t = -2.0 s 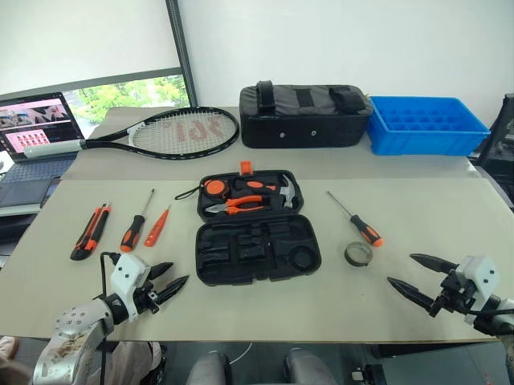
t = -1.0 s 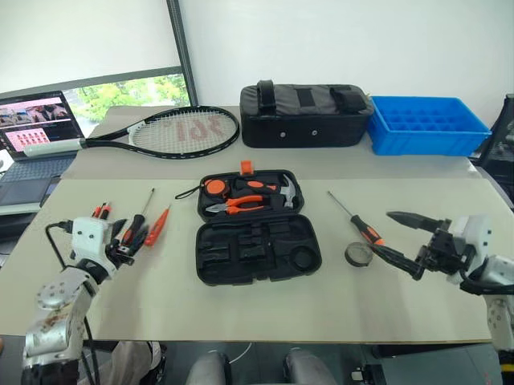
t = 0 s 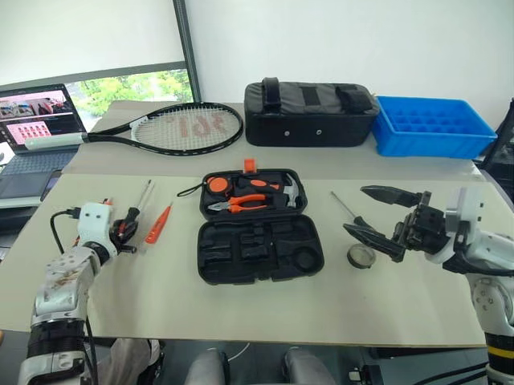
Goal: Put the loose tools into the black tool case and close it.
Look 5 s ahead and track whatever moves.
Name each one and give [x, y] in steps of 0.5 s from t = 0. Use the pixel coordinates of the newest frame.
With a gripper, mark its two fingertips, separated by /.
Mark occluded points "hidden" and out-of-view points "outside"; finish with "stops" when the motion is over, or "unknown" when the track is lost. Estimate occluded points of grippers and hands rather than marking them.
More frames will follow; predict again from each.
black and orange Phillips screwdriver: [131, 216] [205, 210] [247, 223] [249, 226] [245, 224] [246, 223] [247, 223] [245, 224] [239, 225] stops
black and orange flathead screwdriver: [362, 223] [364, 224] [365, 224] [365, 224] [366, 224] [367, 225] [369, 225] [367, 225] [364, 223] [365, 223] [356, 197]
orange and black utility knife: [93, 227] [95, 226] [95, 225] [96, 225] [98, 224] [99, 223] [101, 223] [103, 224] [96, 227] [95, 226] [88, 230]
left gripper: [124, 220]/[137, 222] [200, 209]/[205, 220] [238, 218]/[238, 230] [241, 221]/[240, 233] [241, 215]/[240, 235] [249, 211]/[248, 228] [262, 215]/[261, 219] [264, 220]/[264, 225] [243, 189]/[245, 211] [216, 192]/[219, 233] [209, 202]/[214, 242]
right gripper: [360, 188]/[343, 225] [363, 203]/[349, 241] [375, 217]/[361, 255] [380, 220]/[364, 257] [381, 215]/[364, 253] [381, 214]/[364, 252] [381, 214]/[364, 252] [383, 217]/[365, 251] [395, 212]/[365, 227] [372, 221]/[358, 229] [359, 195]/[352, 202]

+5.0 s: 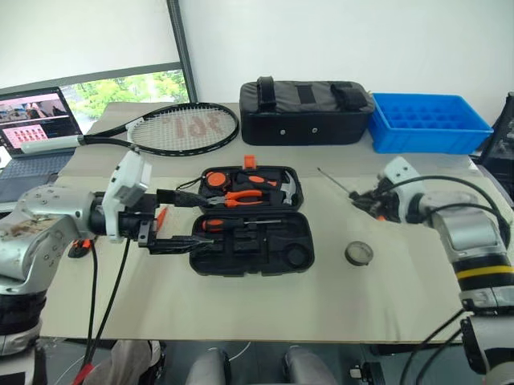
black and orange flathead screwdriver: [356, 197] [283, 214] [269, 229] [270, 229] [270, 230] [269, 233] [268, 233] [275, 233] stops
orange voltage tester pen: [156, 225] [157, 224] [159, 223] [157, 224] [157, 224] [155, 225] [155, 225] [161, 221] [161, 222] [165, 221] [166, 221]
orange and black utility knife: [88, 230] [91, 228] [93, 227] [91, 228] [91, 227] [88, 230] [88, 230] [96, 224] [94, 225] [99, 223] [99, 225]
left gripper: [209, 202]/[214, 242] [174, 225]/[184, 263] [167, 231]/[179, 269] [172, 229]/[184, 267] [175, 227]/[186, 265] [172, 227]/[183, 264] [171, 229]/[182, 265] [142, 214]/[169, 231] [141, 220]/[169, 228] [157, 218]/[177, 224] [162, 219]/[173, 222]
right gripper: [359, 195]/[352, 202] [285, 209]/[282, 218] [268, 221]/[267, 236] [270, 208]/[268, 233] [262, 209]/[260, 216] [264, 227]/[263, 234] [263, 227]/[262, 234] [299, 193]/[296, 209] [367, 194]/[360, 229] [380, 191]/[377, 229] [380, 188]/[380, 229]

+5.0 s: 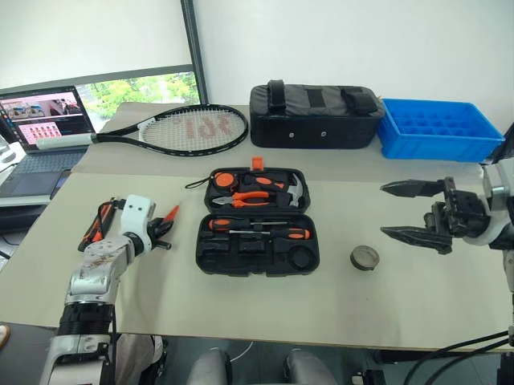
orange voltage tester pen: [166, 221] [223, 216] [239, 242] [235, 240] [232, 238] stops
left gripper: [162, 219]/[173, 222] [218, 213]/[222, 223] [233, 236]/[232, 249] [230, 232]/[229, 245] [236, 227]/[235, 257] [242, 213]/[244, 238] [242, 213]/[244, 222] [241, 220]/[242, 224] [228, 199]/[230, 203] [161, 196]/[168, 200] [127, 209]/[140, 211]
right gripper: [380, 188]/[380, 229] [381, 205]/[381, 245] [382, 209]/[382, 250] [383, 211]/[384, 252] [383, 211]/[384, 252] [382, 210]/[382, 251] [380, 209]/[380, 250] [380, 209]/[380, 249] [381, 208]/[380, 247] [372, 202]/[371, 241] [365, 198]/[366, 237]

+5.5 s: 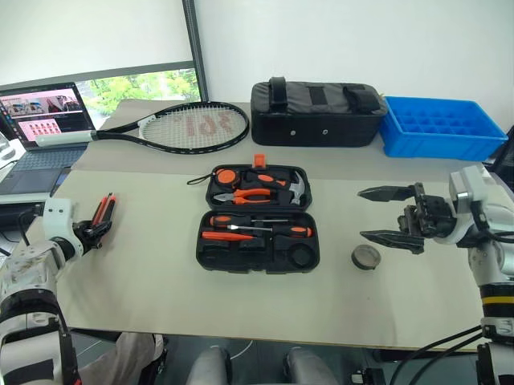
orange and black utility knife: [99, 221] [213, 216] [236, 246] [239, 255] [242, 257] stops
roll of dark tape: [365, 257] [367, 257] [366, 257] [368, 258] [367, 258] [367, 257] [367, 257] [367, 257] [369, 257] [367, 257] [355, 247]
left gripper: [93, 222]/[112, 223] [208, 209]/[213, 227] [229, 237]/[228, 259] [237, 235]/[235, 260] [248, 220]/[247, 248] [262, 213]/[259, 237] [269, 253]/[267, 257] [266, 253]/[264, 258] [267, 252]/[266, 257] [238, 214]/[235, 250] [229, 207]/[225, 254]
right gripper: [357, 193]/[360, 233] [357, 205]/[360, 246] [362, 208]/[364, 249] [364, 208]/[366, 250] [365, 208]/[367, 250] [365, 209]/[367, 250] [366, 209]/[367, 250] [366, 210]/[366, 251] [360, 228]/[356, 265] [362, 248]/[360, 275] [352, 250]/[349, 258]

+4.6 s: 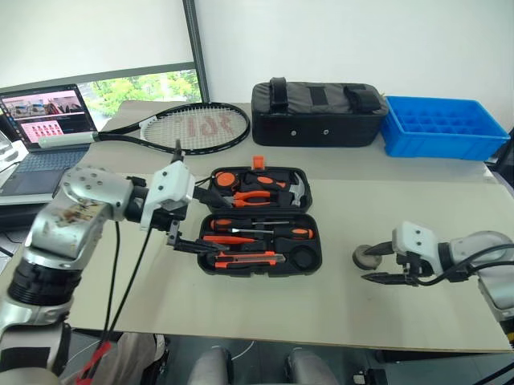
roll of dark tape: [367, 257] [348, 242] [312, 246] [296, 256] [296, 258] hidden [298, 257] stops
left gripper: [232, 206]/[229, 249] [228, 207]/[225, 255] [211, 209]/[214, 257] [197, 212]/[205, 256] [193, 214]/[202, 256] [193, 216]/[202, 257] [193, 217]/[201, 259] [191, 215]/[200, 255] [188, 213]/[199, 250] [178, 186]/[192, 199] [198, 187]/[199, 191]
right gripper: [363, 253]/[361, 277] [346, 245]/[344, 253] [310, 251]/[308, 258] [287, 252]/[289, 272] [275, 237]/[284, 278] [266, 265]/[265, 273] [278, 261]/[277, 267] [288, 242]/[286, 248] [300, 220]/[298, 225] [316, 186]/[309, 194] [305, 191]/[305, 196]

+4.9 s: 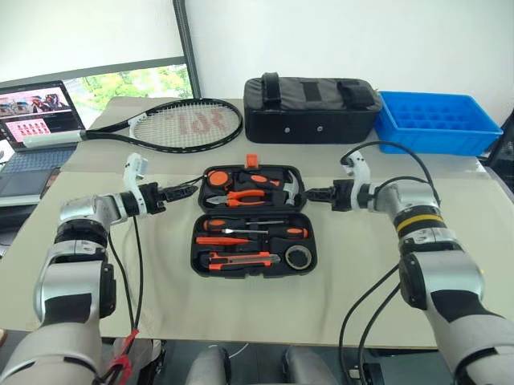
black tool case: [254, 221] [252, 221] [250, 223] [251, 222] [255, 218] [259, 214] [262, 218] [263, 224] [261, 220] [267, 212] [259, 212]
orange and black utility knife: [239, 260] [238, 260] [235, 263] [237, 263] [242, 259] [247, 254] [249, 253] hidden hidden hidden hidden
roll of dark tape: [298, 257] [297, 257] [295, 260] [296, 259] [300, 253] [305, 248] [307, 246] hidden hidden hidden hidden
left gripper: [197, 186]/[198, 190] [204, 192]/[204, 196] [201, 191]/[201, 195] [199, 190]/[199, 195] [199, 191]/[200, 196] [198, 191]/[200, 197] [199, 190]/[202, 200] [197, 179]/[205, 197] [204, 161]/[215, 188] [261, 184]/[267, 211] [267, 211]/[273, 235]
right gripper: [306, 191]/[306, 196] [300, 191]/[300, 196] [299, 193]/[299, 197] [302, 193]/[301, 197] [309, 190]/[308, 196] [316, 188]/[315, 194] [316, 202]/[314, 209] [314, 228]/[311, 244] [312, 225]/[306, 244] [330, 208]/[317, 221] [301, 233]/[288, 246]

